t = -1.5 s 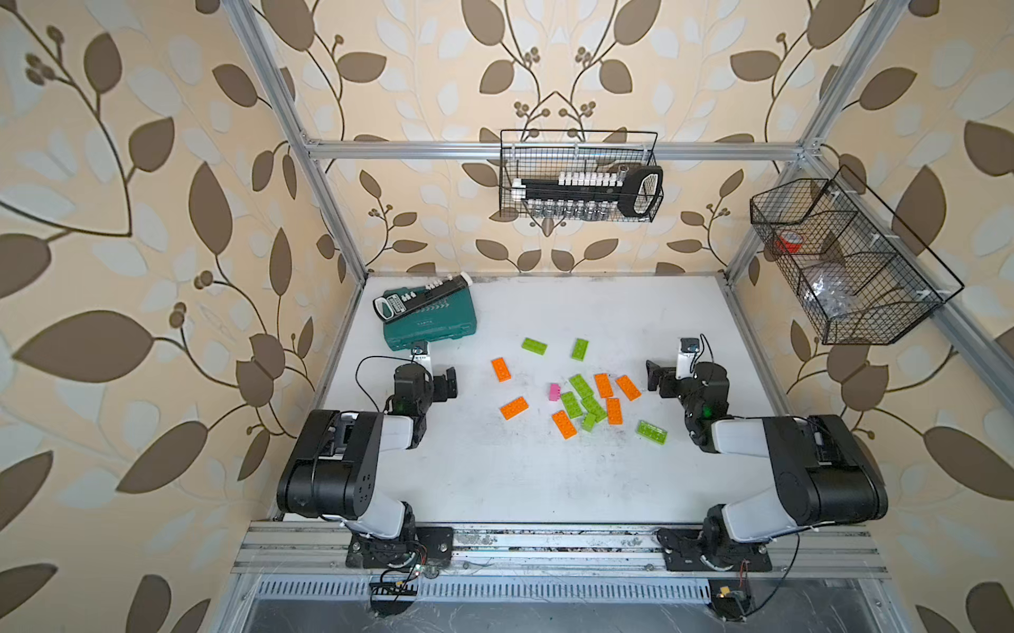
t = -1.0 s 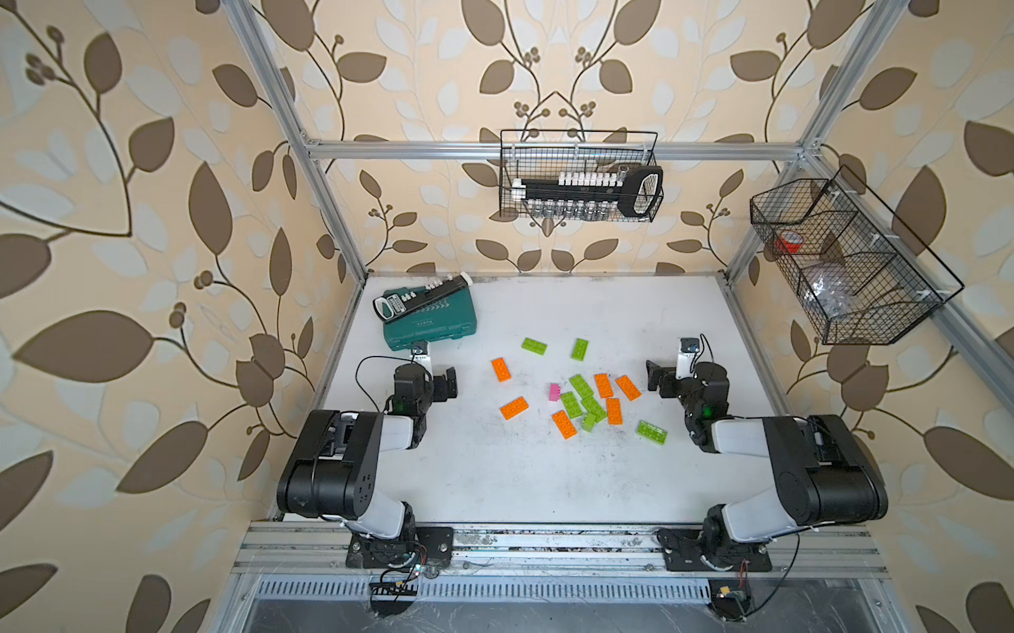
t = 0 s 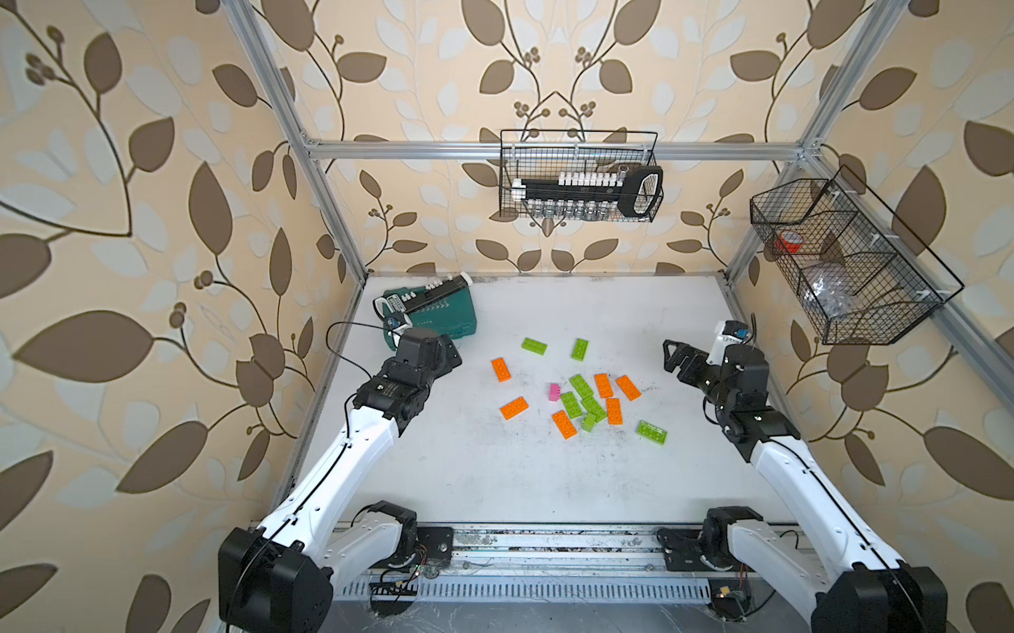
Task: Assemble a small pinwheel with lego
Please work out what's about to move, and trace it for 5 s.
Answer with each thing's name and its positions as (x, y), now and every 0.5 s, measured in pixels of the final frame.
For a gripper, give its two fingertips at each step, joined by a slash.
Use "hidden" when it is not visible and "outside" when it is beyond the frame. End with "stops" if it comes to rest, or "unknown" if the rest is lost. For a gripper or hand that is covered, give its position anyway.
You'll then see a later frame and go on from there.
orange lego brick: (564, 424) (564, 424) (564, 424) (564, 424) (564, 424) (564, 424) (564, 424) (564, 424) (559, 430) (562, 459) (562, 464)
robot's left gripper: (409, 363)/(448, 343) (464, 397)/(506, 389) (514, 417)/(555, 414) (509, 423)/(550, 419) (473, 425)/(506, 410) (461, 426)/(494, 405) (461, 428)/(495, 407) (462, 431)/(496, 411) (461, 432)/(497, 414) (471, 448)/(509, 434) (467, 442)/(506, 430)
robot's right gripper: (667, 344)/(702, 357) (674, 360)/(708, 381) (623, 388)/(663, 395) (600, 422)/(640, 421) (571, 430)/(596, 425) (554, 427)/(574, 421) (558, 428)/(575, 424) (558, 433)/(571, 429) (557, 438)/(566, 435) (559, 468)/(569, 465) (553, 457)/(577, 454)

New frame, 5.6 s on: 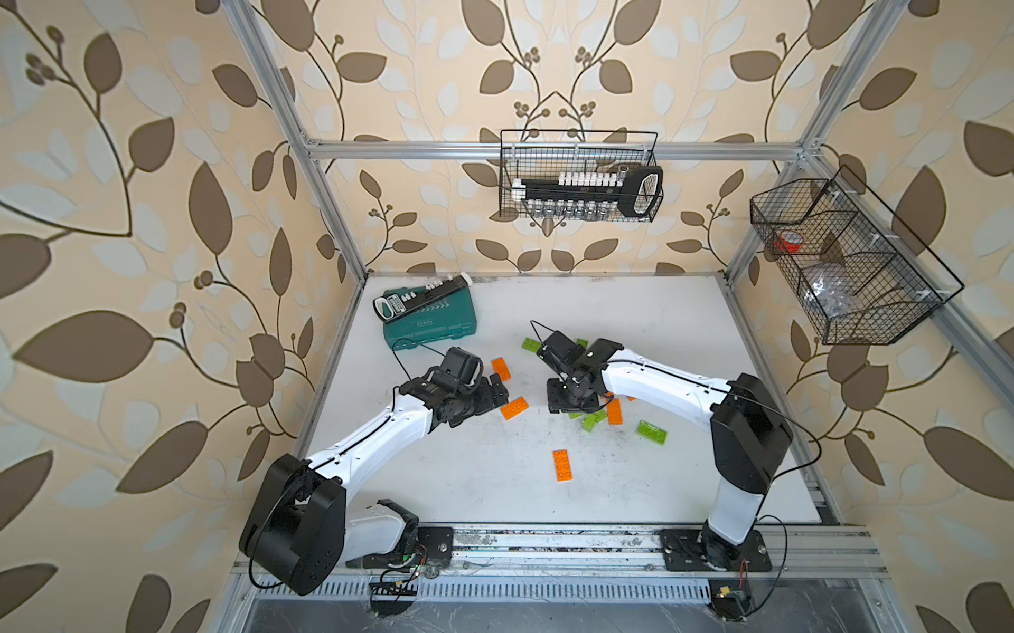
orange lego brick: (513, 407) (513, 407) (513, 407) (513, 407) (512, 408) (522, 414) (551, 425) (555, 430) (555, 436) stops
robot's left gripper: (471, 409)/(506, 393) (439, 402)/(467, 375) (437, 408)/(464, 380) (436, 408)/(464, 380) (437, 408)/(464, 380) (443, 416)/(472, 389) (481, 456)/(517, 441) stops
robot's right gripper: (552, 408)/(572, 407) (516, 408)/(546, 414) (506, 401)/(532, 410) (504, 402)/(526, 410) (507, 404)/(521, 408) (517, 410)/(526, 411) (547, 421)/(556, 422) (551, 428)/(560, 428) (550, 434)/(559, 434) stops

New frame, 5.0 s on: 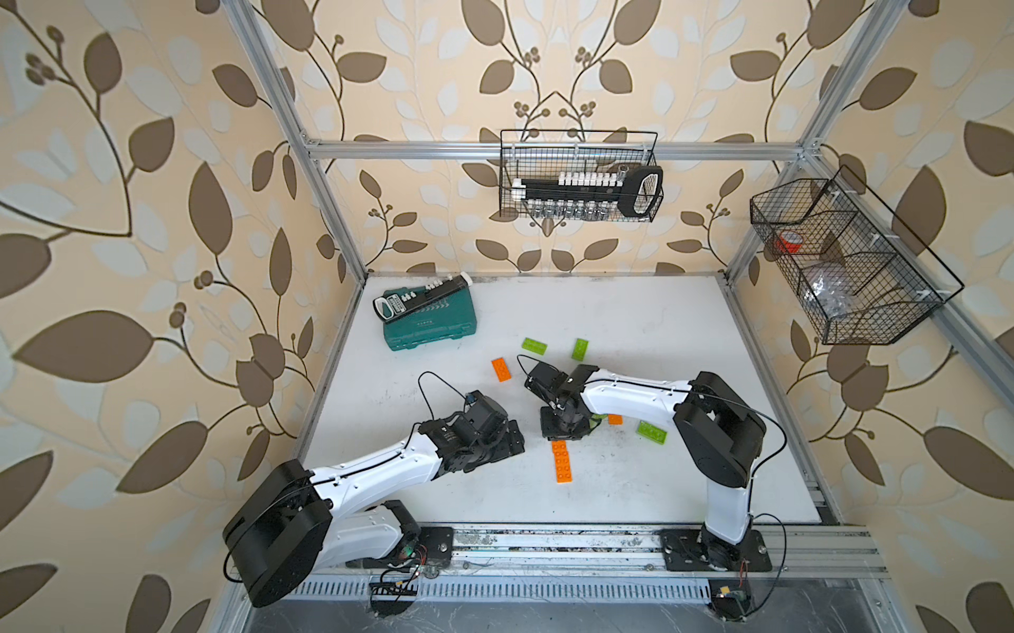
orange lego brick: (613, 411) (613, 411) (613, 411) (613, 411) (614, 411) (617, 412) (617, 426) (615, 453) (616, 464) stops
robot's left gripper: (485, 454)/(522, 440) (478, 443)/(516, 430) (487, 438)/(527, 433) (538, 432)/(577, 436) (538, 433)/(577, 437) (536, 435)/(575, 438) (529, 441)/(568, 444) (524, 466)/(564, 469) (535, 459)/(568, 458) (534, 451)/(564, 447) (534, 451)/(564, 447)
robot's right gripper: (552, 437)/(564, 437) (546, 432)/(577, 432) (557, 406)/(591, 403) (608, 407)/(627, 408) (609, 415)/(627, 415) (612, 417)/(624, 417) (614, 431)/(625, 430) (613, 472)/(628, 470) (613, 468)/(622, 467) stops

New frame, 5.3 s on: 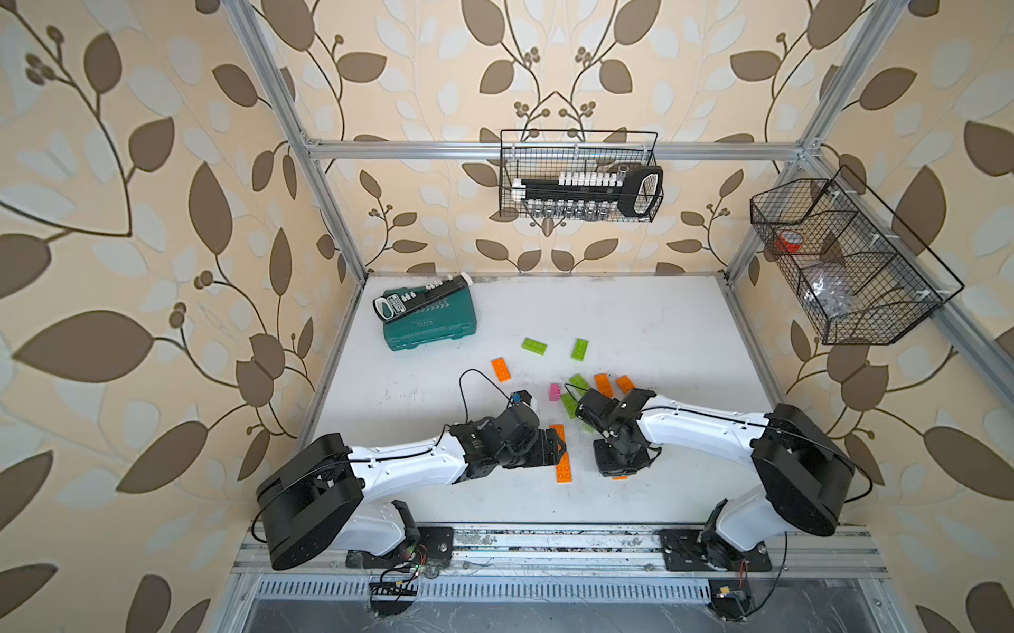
orange lego brick: (618, 465) (618, 465) (618, 465) (618, 468) (596, 460) (587, 459) (599, 469) (602, 472) (602, 472) (597, 463) (576, 454)
robot's left gripper: (534, 451)/(564, 448) (535, 452)/(565, 449) (533, 454)/(564, 451) (534, 454)/(565, 451) (522, 442)/(552, 435) (510, 445)/(539, 437) (528, 461)/(560, 458) (524, 444)/(552, 436) (522, 449)/(550, 442) (530, 450)/(562, 449) (515, 444)/(545, 440)
robot's right gripper: (614, 473)/(617, 473) (612, 473)/(617, 473) (613, 474)/(617, 474) (614, 476)/(617, 475) (592, 469)/(594, 469) (576, 462)/(578, 462) (593, 480)/(603, 479) (598, 473)/(601, 473) (598, 473)/(600, 473) (596, 466)/(597, 466) (571, 452)/(572, 452)

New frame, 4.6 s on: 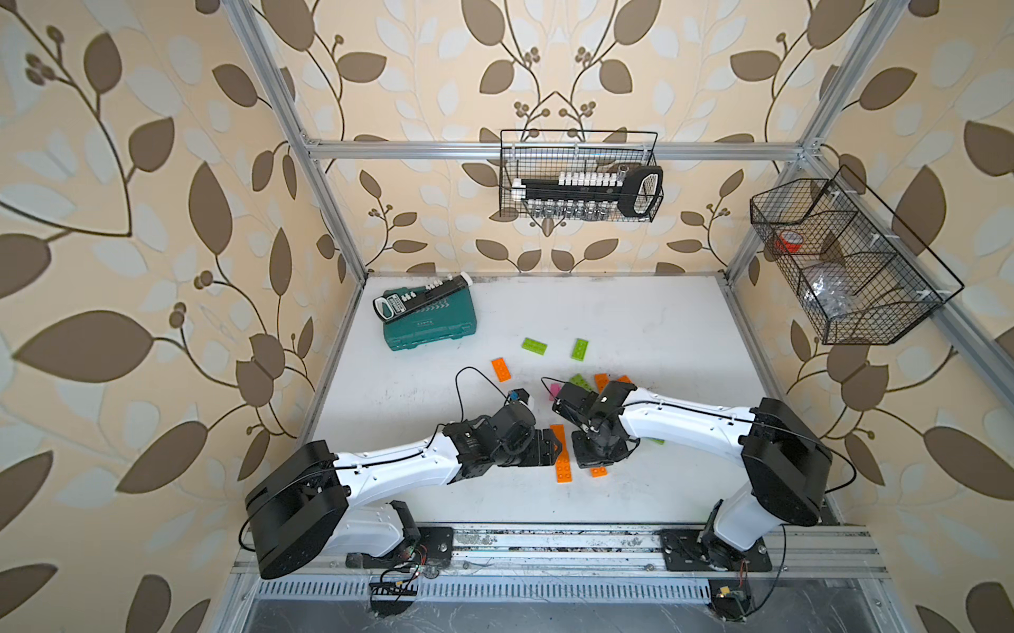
orange lego brick: (596, 462) (574, 453) (569, 451) stops
robot's left gripper: (529, 449)/(560, 447) (515, 444)/(545, 439) (513, 446)/(543, 441) (511, 448)/(542, 443) (509, 448)/(540, 442) (507, 447)/(538, 440) (501, 442)/(530, 433) (487, 437)/(515, 423) (485, 440)/(514, 428) (515, 425)/(549, 424) (541, 407)/(574, 407)
robot's right gripper: (593, 463)/(594, 462) (570, 453)/(571, 453) (565, 453)/(567, 453) (566, 452)/(568, 452) (567, 453)/(569, 453) (565, 451)/(566, 451) (563, 452)/(564, 452) (561, 452)/(564, 451) (558, 450)/(566, 449) (594, 398)/(609, 398) (600, 387)/(615, 387)

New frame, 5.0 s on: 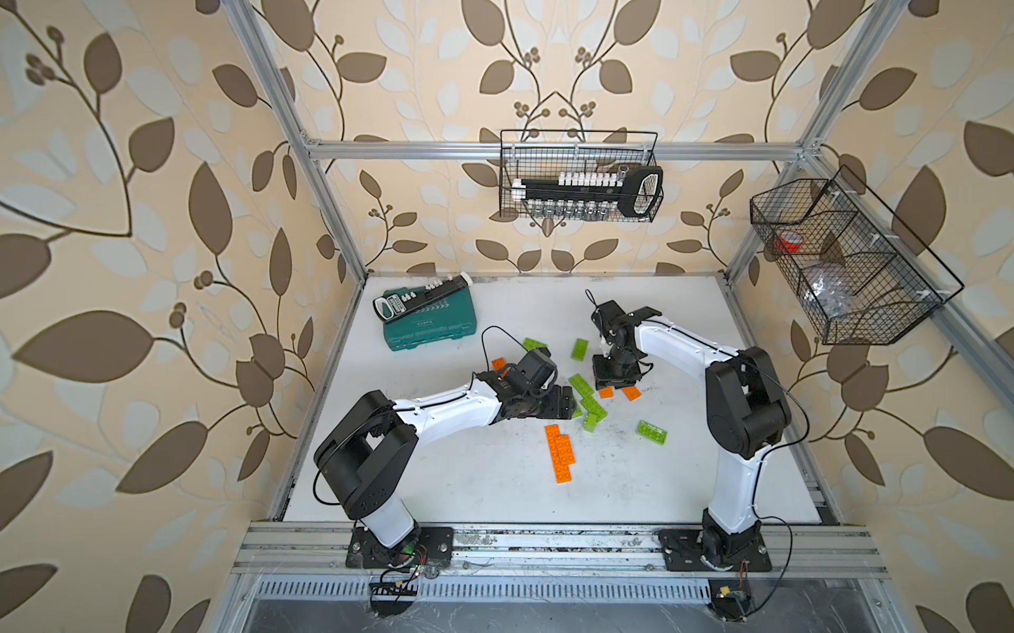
orange lego brick: (604, 386) (604, 386) (607, 386) (616, 443) (615, 467) (615, 470) hidden hidden (607, 456) stops
robot's left gripper: (542, 406)/(575, 406) (545, 405)/(578, 406) (541, 408)/(574, 409) (535, 451)/(571, 462) (544, 462)/(581, 473) (545, 462)/(582, 471) (526, 452)/(562, 453) (521, 447)/(554, 444) (538, 436)/(562, 429) (542, 423)/(562, 413) (534, 423)/(555, 415)
robot's right gripper: (599, 387)/(614, 387) (599, 388)/(612, 387) (602, 388)/(611, 388) (612, 444)/(622, 444) (610, 466)/(620, 469) (603, 469)/(627, 478) (589, 470)/(610, 478) (587, 465)/(606, 470) (593, 457)/(599, 457) stops

